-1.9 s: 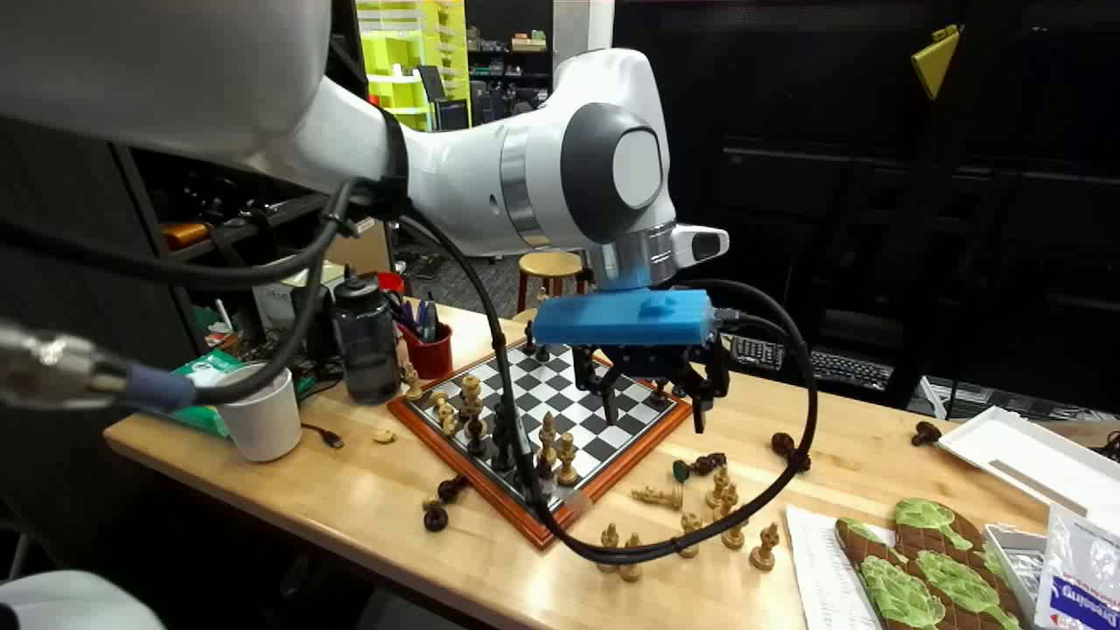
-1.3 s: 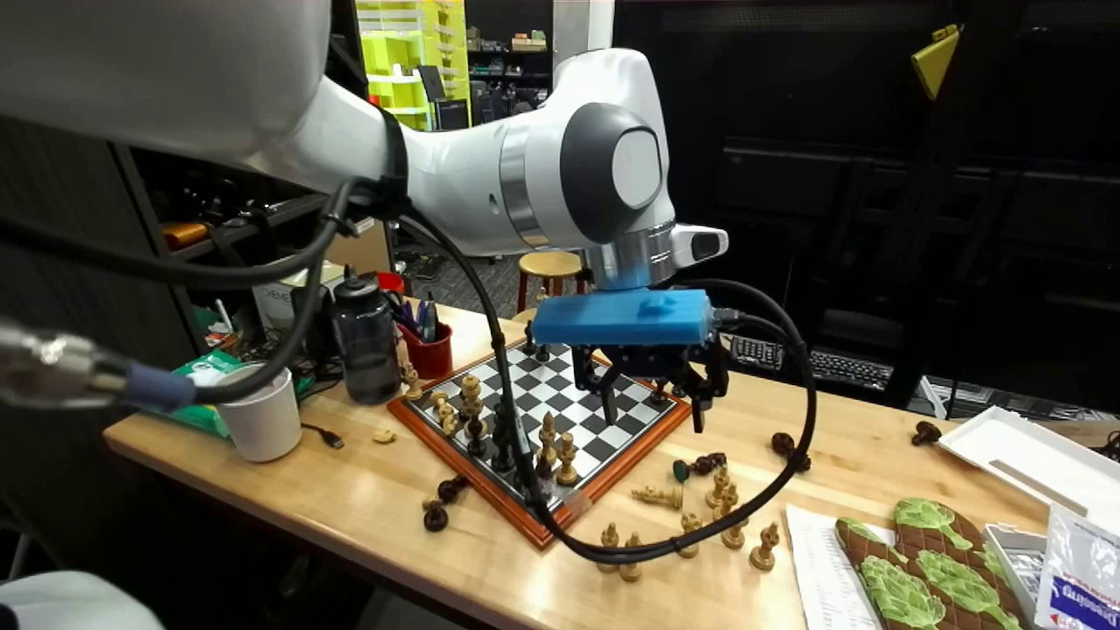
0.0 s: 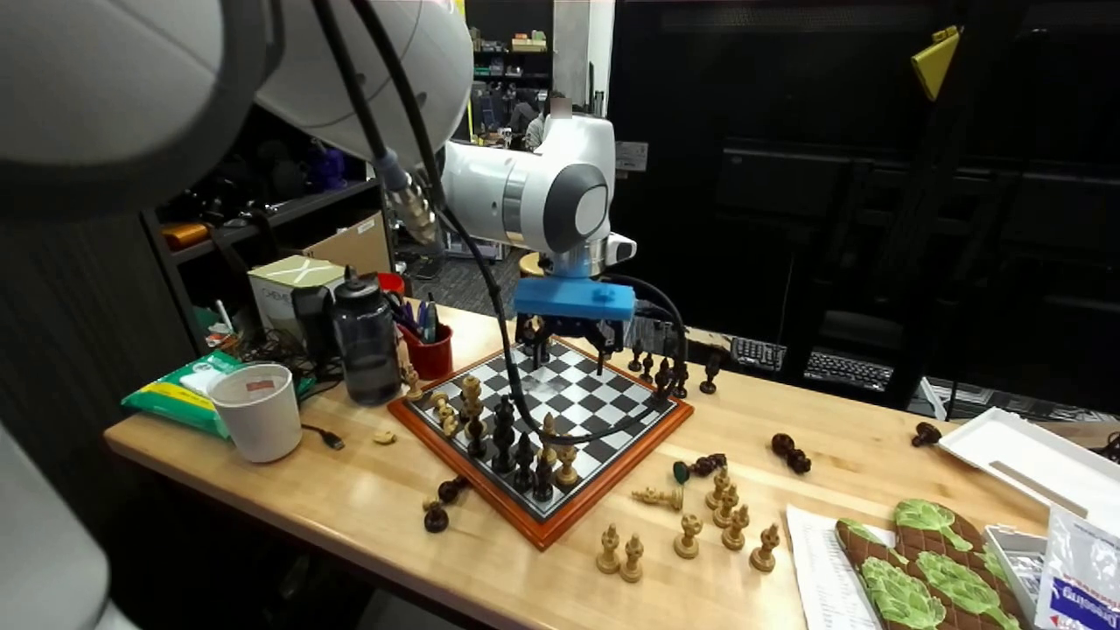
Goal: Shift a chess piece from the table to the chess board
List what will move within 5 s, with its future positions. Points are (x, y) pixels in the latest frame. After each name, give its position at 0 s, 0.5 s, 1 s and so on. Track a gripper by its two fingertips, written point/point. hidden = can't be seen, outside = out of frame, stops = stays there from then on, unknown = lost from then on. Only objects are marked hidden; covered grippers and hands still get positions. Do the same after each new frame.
gripper: (597, 374)/(540, 369) (601, 363)/(545, 361) (607, 357)/(552, 355) (629, 338)/(578, 339) (634, 333)/(585, 334) (634, 333)/(585, 334) (634, 333)/(585, 334) (634, 333)/(585, 334) (631, 333)/(582, 334) (638, 334)/(591, 335) (651, 328)/(606, 329)

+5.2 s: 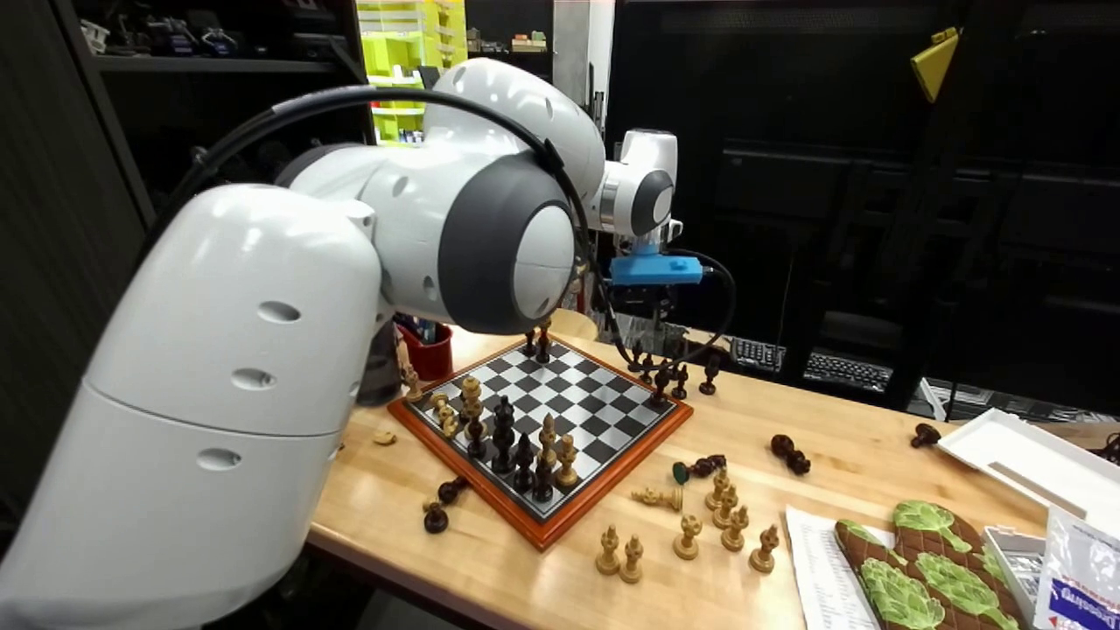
black chess pawn: (635, 357) (635, 357) (635, 357) (635, 357) (635, 357) (635, 357) (635, 357) (633, 357) (633, 355) (633, 341) (627, 320)
gripper: (653, 328)/(608, 329) (656, 332)/(611, 333) (658, 337)/(614, 337) (659, 341)/(616, 341) (659, 345)/(616, 344) (660, 348)/(617, 347) (655, 354)/(619, 353) (643, 357)/(631, 356) (644, 356)/(632, 356) (644, 340)/(632, 340) (640, 317)/(628, 318)

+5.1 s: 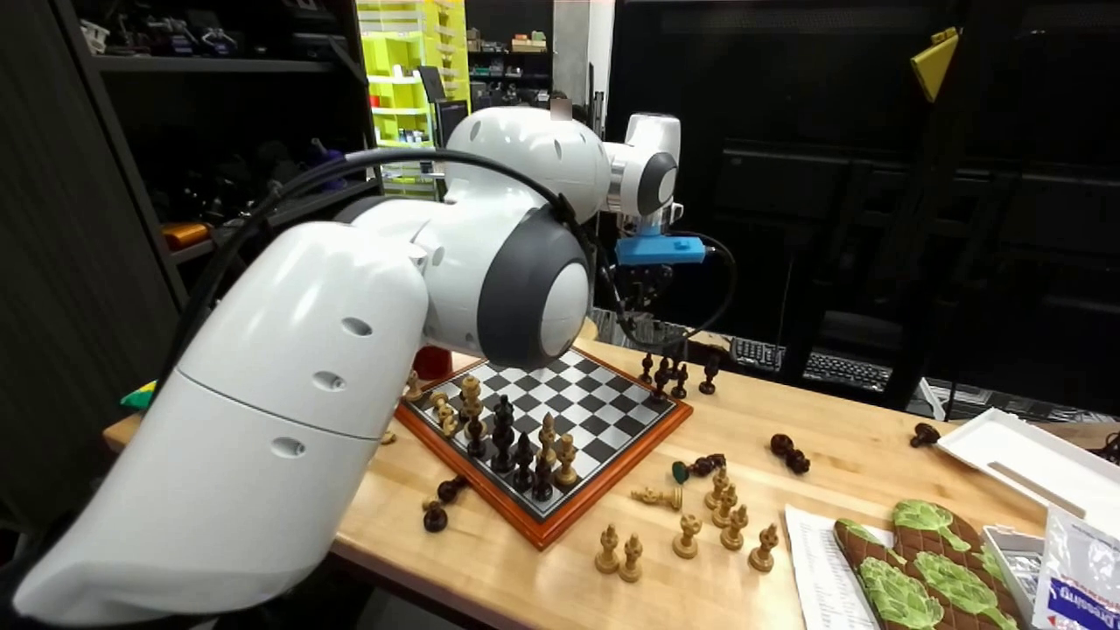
black chess pawn: (627, 317) (600, 310) (577, 314) (566, 329) (562, 338) (560, 343) (558, 348) (557, 352) stops
gripper: (638, 316)/(626, 316) (611, 311)/(599, 311) (585, 314)/(572, 314) (575, 327)/(562, 328) (570, 341)/(558, 342) (563, 346)/(551, 347) stops

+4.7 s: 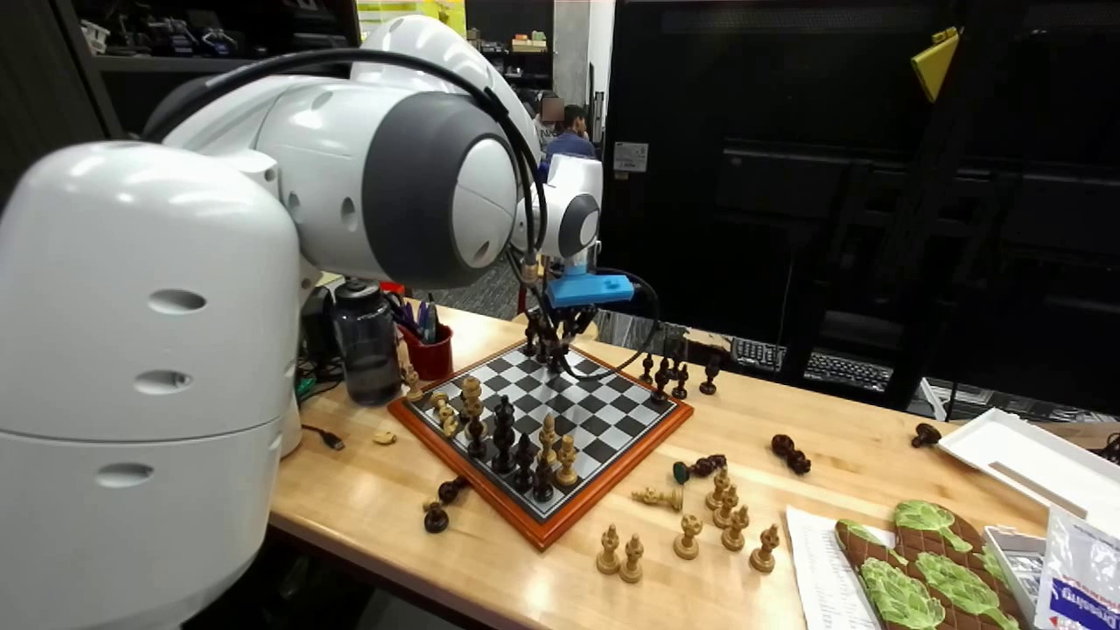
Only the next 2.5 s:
gripper: (563, 353)/(552, 355) (565, 354)/(554, 356) (571, 351)/(550, 355) (586, 334)/(544, 340) (593, 319)/(547, 321) (595, 303)/(547, 301)

